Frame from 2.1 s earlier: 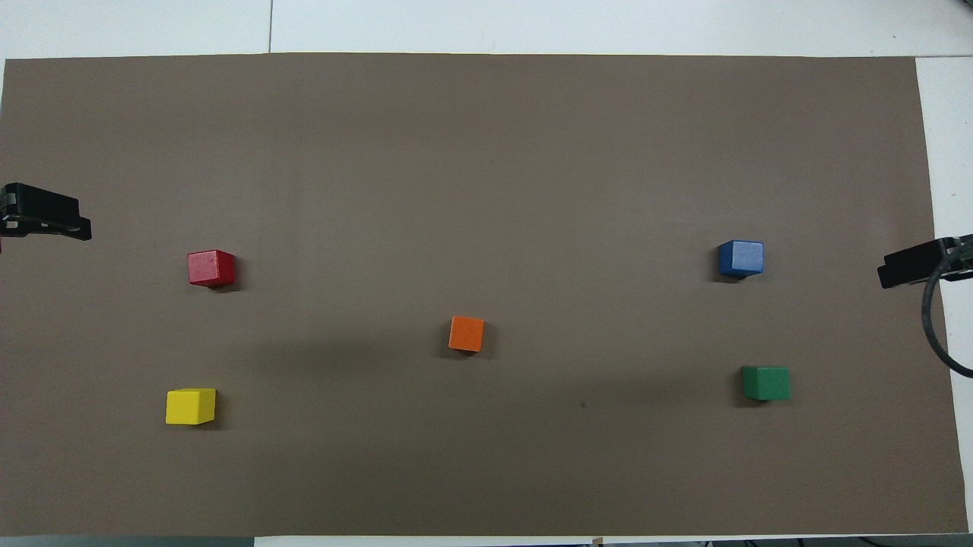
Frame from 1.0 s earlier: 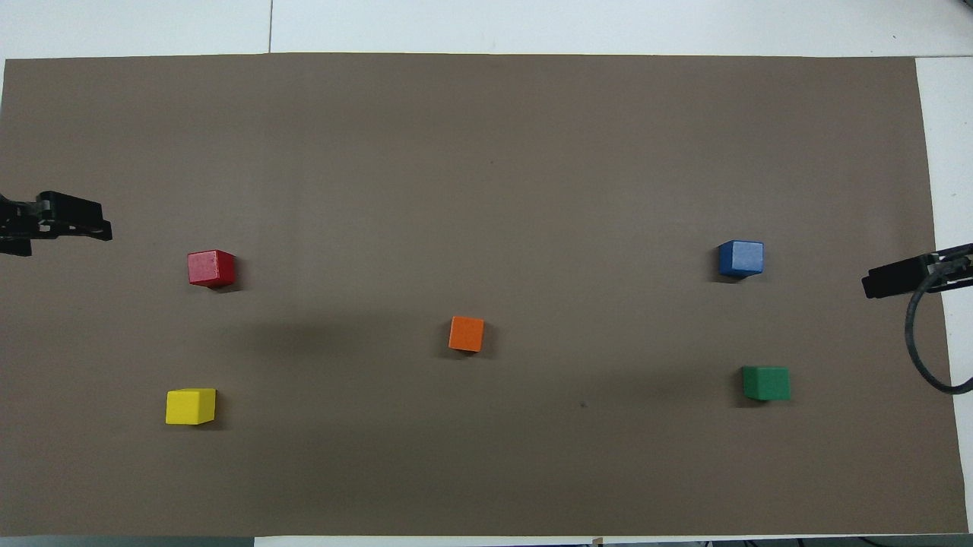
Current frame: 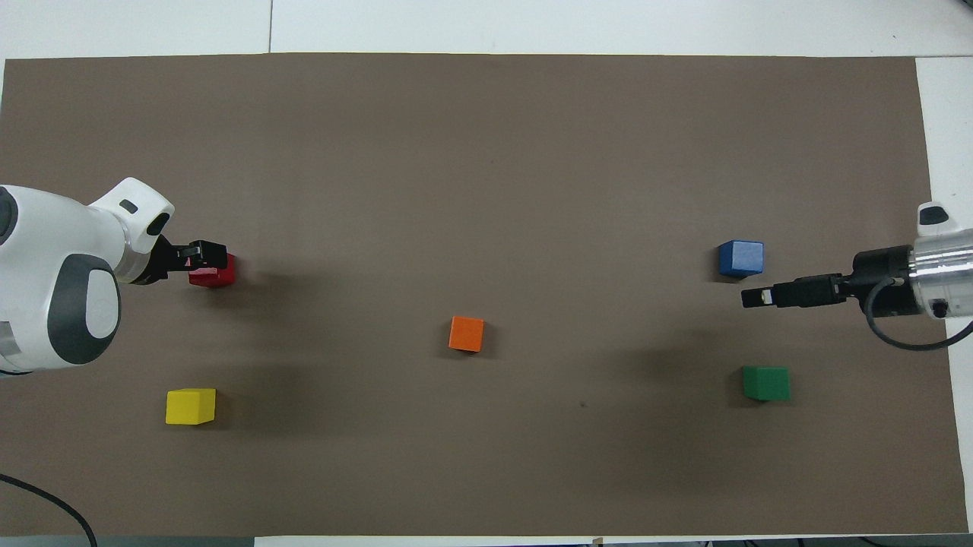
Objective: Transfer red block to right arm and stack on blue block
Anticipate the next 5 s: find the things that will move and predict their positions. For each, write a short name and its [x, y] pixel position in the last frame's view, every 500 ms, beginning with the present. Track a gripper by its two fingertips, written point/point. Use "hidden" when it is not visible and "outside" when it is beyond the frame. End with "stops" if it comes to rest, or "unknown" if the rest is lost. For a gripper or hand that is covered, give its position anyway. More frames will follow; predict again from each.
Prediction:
red block: [211, 269] [211, 269] [210, 269] [216, 273] [261, 289] [339, 301] [410, 276] [457, 267] [454, 271] [456, 278] [453, 281]
robot's left gripper: [218, 261]/[164, 271] [223, 260]/[170, 270] [226, 266]/[185, 274] [219, 258]/[188, 271] [256, 253]/[229, 286] [357, 277]/[343, 326] [417, 245]/[420, 296] [453, 242]/[466, 290] [450, 251]/[465, 296] [453, 256]/[466, 302] [432, 247]/[444, 318]
robot's right gripper: [771, 296]/[744, 300] [706, 280]/[703, 278] [635, 287]/[654, 285] [564, 284]/[603, 278] [513, 290]/[569, 279] [483, 283]/[544, 263] [458, 289]/[520, 265] [444, 283]/[506, 259] [434, 284]/[493, 260] [435, 277]/[470, 262] [430, 268]/[464, 253]

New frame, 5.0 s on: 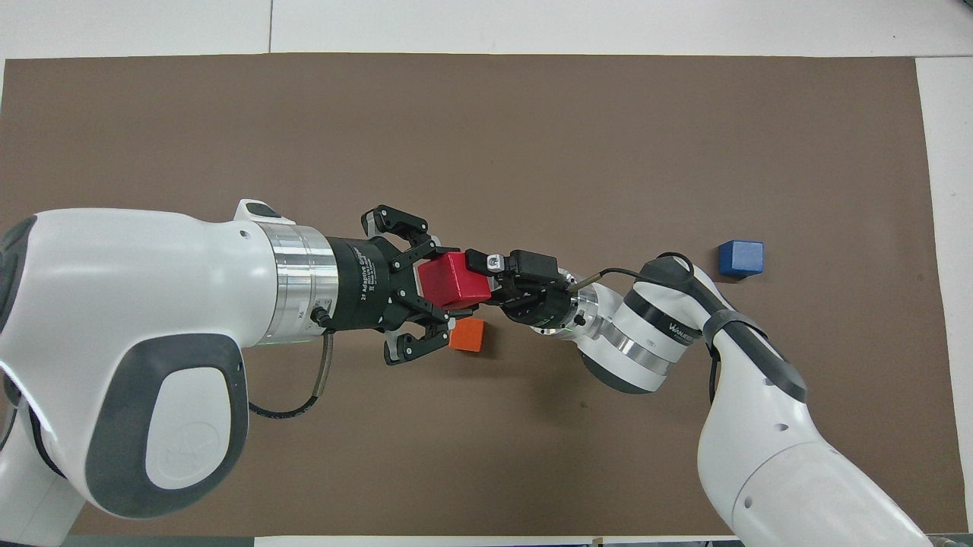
red block: [453, 281] [452, 262] [470, 250] [534, 262] [654, 277] [728, 275] [767, 269] [772, 258] [761, 252] stops
robot's left gripper: [422, 244]/[434, 321] [269, 242]/[251, 324] [138, 258]/[77, 306] [92, 257]/[11, 275] [78, 237]/outside [82, 251]/outside [72, 247]/outside [70, 243]/outside [70, 245]/outside [86, 254]/outside [93, 269]/[4, 283]
robot's right gripper: [430, 267]/[463, 252] [422, 243]/[450, 227] [473, 245]/[476, 230] [557, 262]/[544, 256] [662, 261]/[635, 265] [764, 259]/[727, 262] [787, 252]/[750, 254] [788, 245]/[753, 247] [775, 236]/[741, 238] stops

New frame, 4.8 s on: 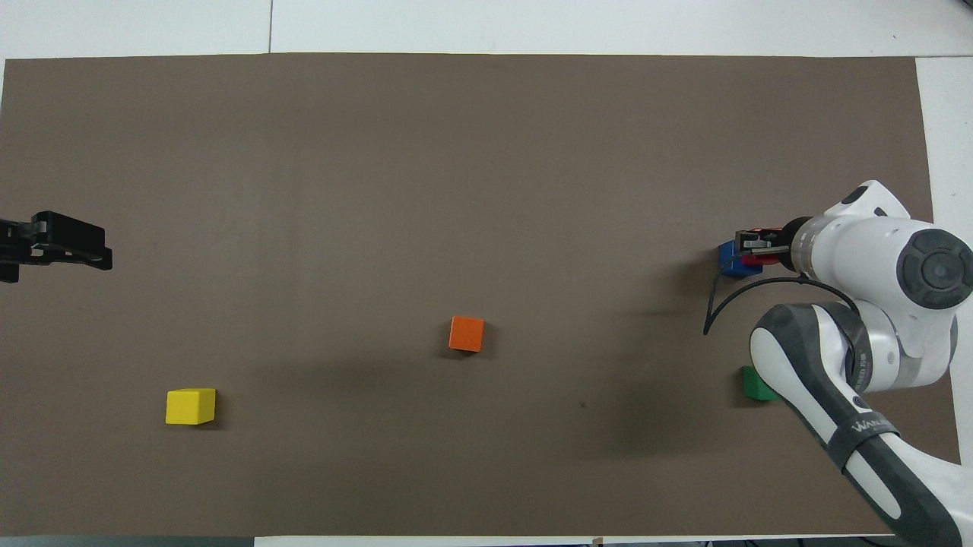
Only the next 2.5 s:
robot's left gripper: [98, 269]/[9, 282] [80, 269]/outside [83, 261]/outside [75, 263]/outside stops
robot's right gripper: [779, 235]/[746, 235] [774, 237]/[741, 237] [794, 239]/[736, 237] [850, 229]/[778, 235] [905, 255]/[823, 264] [969, 270]/[878, 275]

